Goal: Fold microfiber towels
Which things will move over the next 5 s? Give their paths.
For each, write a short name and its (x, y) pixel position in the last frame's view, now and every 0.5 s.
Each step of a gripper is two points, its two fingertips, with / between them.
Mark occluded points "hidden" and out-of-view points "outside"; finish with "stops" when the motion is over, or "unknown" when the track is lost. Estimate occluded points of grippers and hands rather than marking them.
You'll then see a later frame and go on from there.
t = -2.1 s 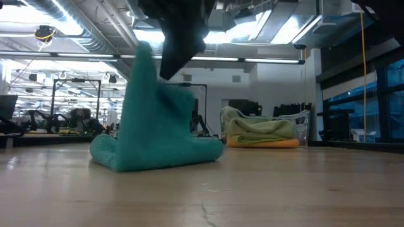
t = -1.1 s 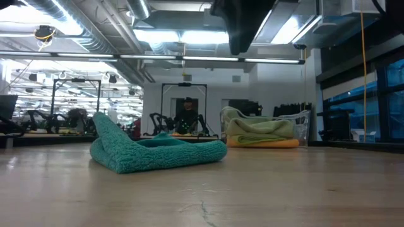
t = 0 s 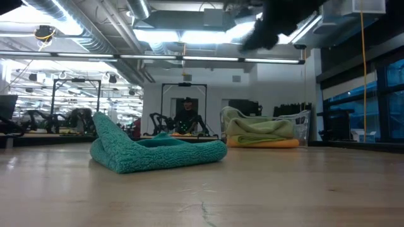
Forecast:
teal microfiber towel: (151, 150) (151, 150) (151, 150) (152, 151) (153, 151) (148, 153) (148, 153) (148, 153) (147, 153) (139, 150) (131, 147)
robot's left gripper: outside (30, 22)/(22, 14) (47, 33)/(41, 27) (46, 34)/(41, 27) (115, 110)/(115, 110) (92, 145)/(93, 147) (104, 142)/(105, 143) (111, 145)/(112, 146) (114, 145)/(116, 146) stops
robot's right gripper: (248, 57)/(245, 60) (186, 79)/(186, 84) (152, 136)/(154, 134) (177, 137)/(182, 133) (216, 94)/(220, 92) (225, 89)/(222, 88) (213, 77)/(204, 75) (194, 115)/(179, 107) (189, 169)/(174, 142) (162, 167)/(155, 140) (168, 171)/(158, 146)

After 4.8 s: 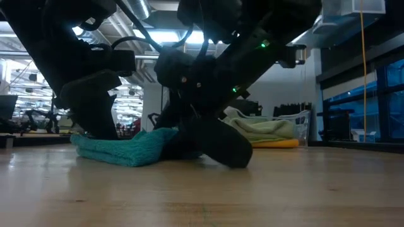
teal microfiber towel: (133, 148) (130, 147) (122, 146) (121, 146) (166, 120) (219, 37) (261, 76) (279, 95) (261, 114) (248, 117) (248, 116)
robot's left gripper: (115, 146)/(117, 147) (118, 145)/(119, 146) (119, 145)/(121, 146) (117, 139)/(118, 139) (66, 64)/(63, 59) (45, 52)/(40, 47) (60, 55)/(56, 50) stops
robot's right gripper: (167, 165)/(161, 141) (160, 156)/(155, 133) (144, 172)/(136, 149) (147, 169)/(144, 159) (172, 112)/(172, 111) (222, 24)/(222, 24) (260, 61)/(260, 61) (278, 81)/(278, 80) (263, 110)/(264, 110) (237, 118)/(241, 118) (241, 115)/(250, 113)

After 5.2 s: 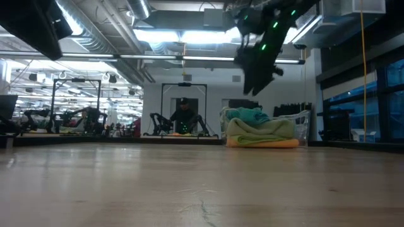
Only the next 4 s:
robot's left gripper: (59, 55)/(55, 51) (90, 53)/(88, 50) outside (102, 17)/(99, 14) (101, 28)/(97, 24) stops
robot's right gripper: (244, 99)/(252, 99) (264, 47)/(267, 57) outside/(291, 14) outside/(304, 10) (323, 3)/(310, 18) (325, 45)/(311, 57) (327, 58)/(313, 69) stops

